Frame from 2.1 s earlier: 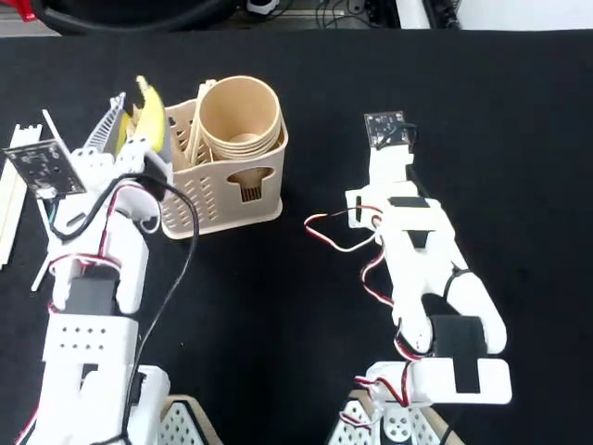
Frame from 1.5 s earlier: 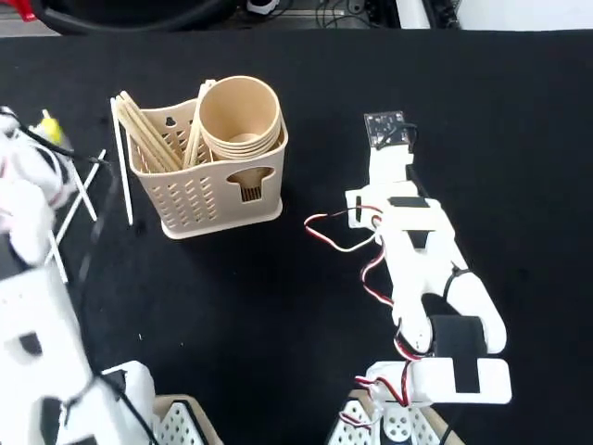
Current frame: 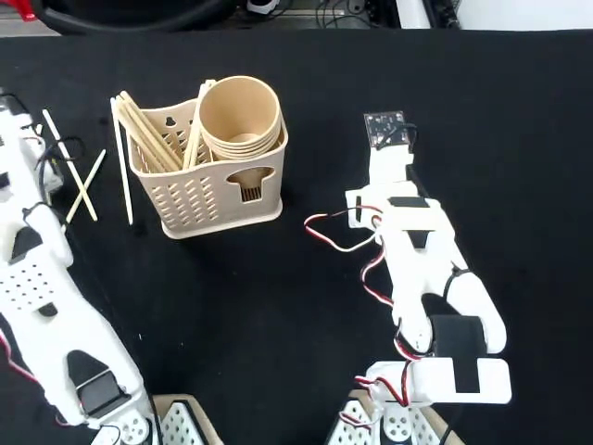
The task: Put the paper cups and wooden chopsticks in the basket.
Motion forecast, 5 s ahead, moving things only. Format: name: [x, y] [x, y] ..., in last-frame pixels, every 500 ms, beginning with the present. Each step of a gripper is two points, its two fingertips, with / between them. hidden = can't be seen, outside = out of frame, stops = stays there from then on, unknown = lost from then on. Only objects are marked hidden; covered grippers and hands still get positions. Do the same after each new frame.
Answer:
wooden chopstick: hidden hidden hidden hidden hidden hidden hidden hidden [32, 179] [42, 180] [62, 131]
wooden chopstick: [70, 165] [70, 165] [70, 165] [72, 164] [82, 160] [95, 152] stops
left gripper: [28, 190]/[48, 180] [20, 169]/[33, 163] [43, 171]/[56, 165] [45, 174]/[57, 167] [54, 171]/[61, 166] [56, 171]/[61, 167] [49, 168]/[55, 164] [23, 154]/[29, 150] [13, 145]/[18, 140] [7, 136]/[14, 129] [28, 110]/[39, 104]

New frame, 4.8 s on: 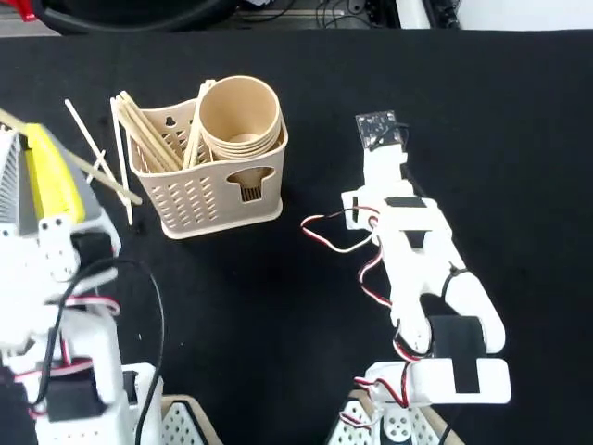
wooden chopstick: [60, 153] [66, 98] [88, 78] [127, 94] [179, 146] [202, 171] stops
wooden chopstick: [69, 221] hidden hidden hidden hidden [69, 221] [69, 221] [69, 221] [61, 217] [51, 211] hidden
left gripper: [19, 132]/[30, 124] [43, 78]/[53, 72] [59, 47]/[68, 42] [76, 50]/[95, 41] [64, 103]/[100, 87] [31, 148]/[68, 134] [47, 166]/[81, 155] [63, 184]/[94, 176] [61, 182]/[81, 177] [54, 174]/[61, 172] [20, 178]/[23, 175]

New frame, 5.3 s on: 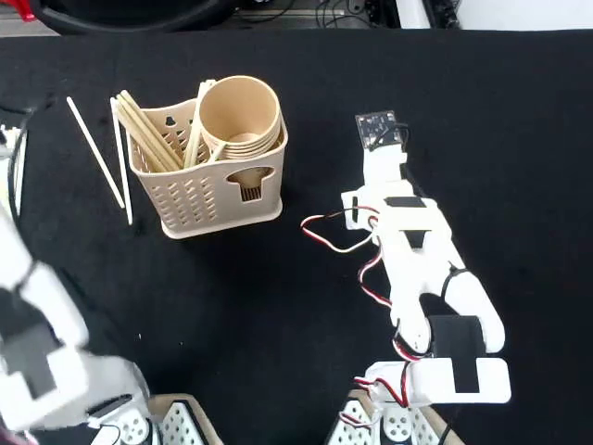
wooden chopstick: hidden [20, 169] [95, 168] [169, 168] [199, 168] stops
wooden chopstick: [95, 152] [95, 152] [95, 152] [95, 152] [95, 152] [95, 152] [95, 152] [88, 160] [78, 167] [63, 167] [49, 169]
left gripper: [0, 181]/[0, 176] outside outside [35, 106]/[71, 79] [42, 118]/[76, 94] [53, 139]/[83, 119] [65, 159]/[91, 145] [69, 159]/[84, 150] [68, 158]/[75, 153] [48, 149]/[54, 144] [26, 141]/[32, 137]

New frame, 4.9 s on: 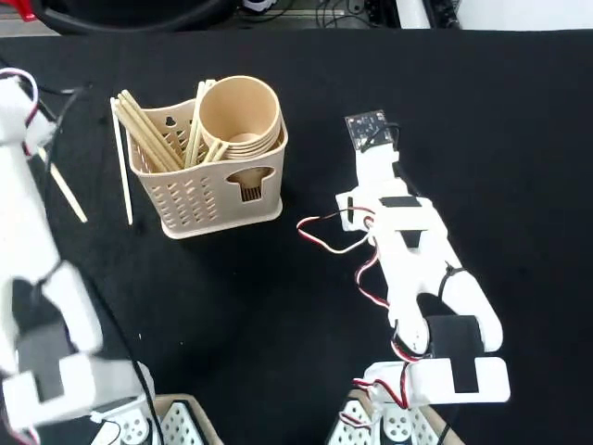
wooden chopstick: [51, 167] [71, 133] [113, 70] [143, 105] [173, 139] [196, 166] [196, 165] [196, 161] [196, 165] stops
left gripper: [31, 142]/[38, 137] [49, 108]/[57, 103] [97, 52]/[107, 48] [83, 75]/[102, 67] [69, 98]/[97, 85] [60, 116]/[95, 100] [72, 119]/[100, 105] [77, 141]/[101, 129] [89, 139]/[113, 127] [111, 151]/[126, 144] [111, 156]/[118, 153]

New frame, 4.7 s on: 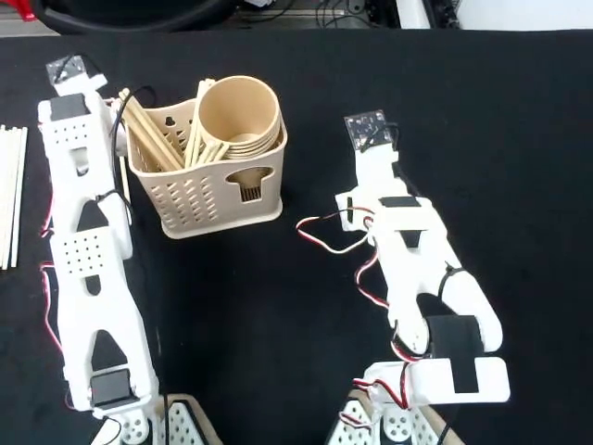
wooden chopstick: [121, 161] hidden hidden [46, 158] [72, 137] [105, 110] [144, 85] [156, 120] [164, 141] stops
left gripper: [116, 150]/[124, 146] [107, 159]/[114, 157] [63, 158]/[69, 155] [39, 143]/[46, 139] [66, 129]/[74, 125] [104, 118]/[112, 113] [146, 114]/[156, 111] [124, 122]/[150, 111] [66, 141]/[104, 127] [9, 181]/[36, 167] [3, 201]/[27, 187]

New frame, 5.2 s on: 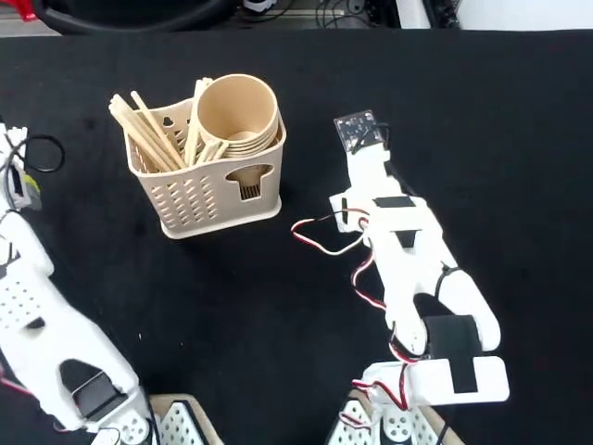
bundle of wooden chopsticks: [9, 197] [9, 197] [9, 197] [9, 196] [17, 192] [15, 190] [6, 192] [20, 186] [48, 158] [84, 115] [120, 72]
wooden chopstick: [19, 197] [19, 194] [21, 193] [25, 192] [30, 190] [47, 190] stops
left gripper: [6, 202]/[33, 189] [4, 200]/[29, 187] [0, 192]/[10, 181] [1, 194]/[16, 185] [6, 184]/[23, 177] [7, 164]/[21, 158] [0, 155]/[6, 149] [0, 130]/[2, 122] [26, 110]/[30, 101] [70, 93]/[79, 84] [113, 76]/[128, 68]

